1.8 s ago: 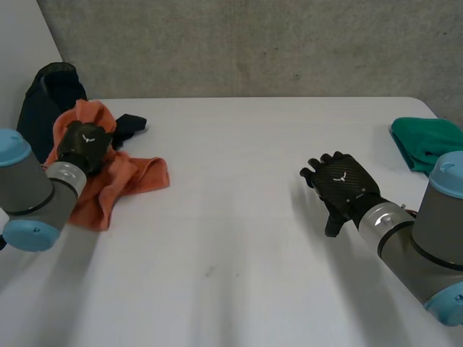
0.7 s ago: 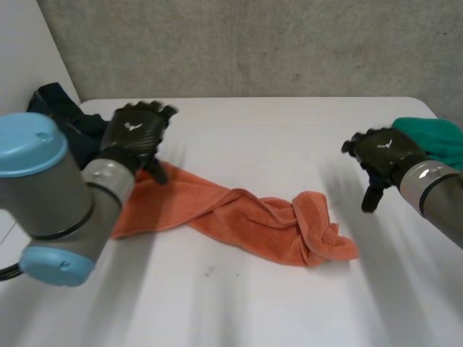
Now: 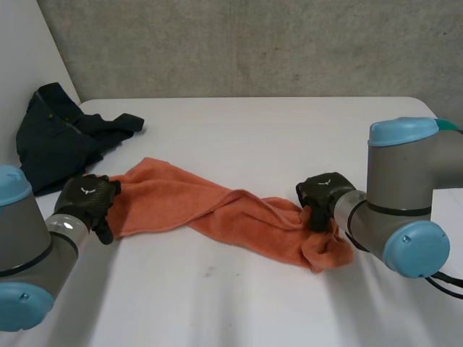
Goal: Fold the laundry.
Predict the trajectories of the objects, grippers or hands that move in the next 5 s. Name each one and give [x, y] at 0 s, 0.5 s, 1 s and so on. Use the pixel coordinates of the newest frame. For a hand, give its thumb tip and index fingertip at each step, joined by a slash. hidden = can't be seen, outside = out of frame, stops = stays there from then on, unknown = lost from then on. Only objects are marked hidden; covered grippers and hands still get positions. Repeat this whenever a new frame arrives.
orange towel: [221, 214] [217, 213] [230, 212] [242, 211] [250, 207] [250, 196] [250, 185] [249, 178] [248, 172] [246, 167] [248, 183]
left robot hand: [108, 241]/[117, 190] [122, 241]/[132, 202] [115, 217]/[124, 186] [109, 192]/[117, 170] [110, 179]/[117, 160] [119, 183]/[128, 160] [129, 187]/[139, 159] [125, 180]/[135, 152] [112, 167]/[122, 141] [99, 153]/[109, 129] [108, 167]/[117, 146]
right robot hand: [317, 228]/[303, 204] [333, 225]/[318, 200] [354, 223]/[333, 197] [375, 221]/[348, 195] [383, 223]/[357, 192] [373, 229]/[356, 190] [363, 235]/[354, 187] [372, 225]/[364, 181] [392, 206]/[382, 172] [413, 186]/[400, 163] [401, 197]/[386, 176]

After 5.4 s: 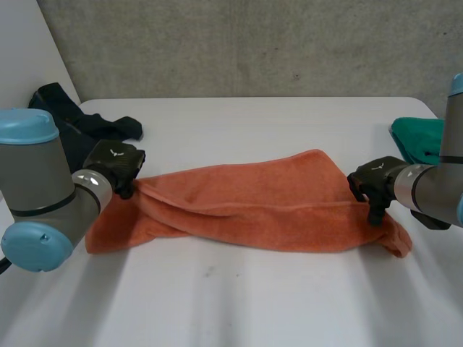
orange towel: [250, 207] [247, 203] [246, 117] [248, 140] [250, 217] [244, 220] stops
left robot hand: [127, 194]/[135, 176] [116, 194]/[124, 176] [104, 135]/[107, 113] [90, 178]/[102, 151] [83, 263]/[105, 232] [95, 244]/[111, 217] [84, 244]/[100, 212] [74, 244]/[89, 206] [89, 264]/[101, 226] [104, 283]/[113, 246] [93, 266]/[102, 237]
right robot hand: [373, 222]/[360, 199] [380, 220]/[358, 195] [378, 116]/[361, 89] [400, 150]/[378, 125] [427, 249]/[396, 226] [413, 242]/[386, 217] [419, 241]/[389, 212] [424, 240]/[393, 208] [419, 247]/[387, 214] [414, 254]/[381, 219] [412, 255]/[379, 219]

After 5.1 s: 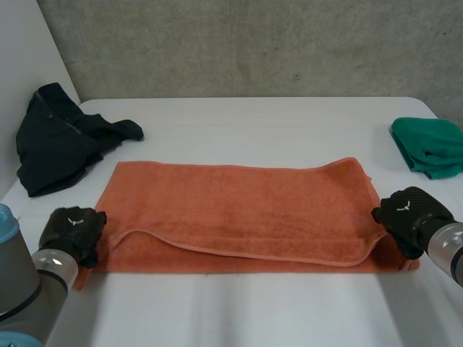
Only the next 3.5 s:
orange towel: [242, 220] [238, 207] [236, 133] [234, 68] [237, 182] [245, 205] [246, 199] [245, 193]
left robot hand: [91, 262]/[100, 235] [75, 215]/[84, 193] [85, 179]/[95, 160] [106, 116]/[110, 92] [84, 228]/[98, 201] [98, 216]/[112, 191] [110, 181]/[123, 141] [116, 157]/[129, 100]
right robot hand: [412, 255]/[379, 219] [413, 221]/[385, 190] [412, 188]/[386, 160] [371, 92]/[355, 64] [411, 196]/[395, 178] [408, 207]/[387, 184] [399, 171]/[383, 131] [393, 138]/[383, 83]

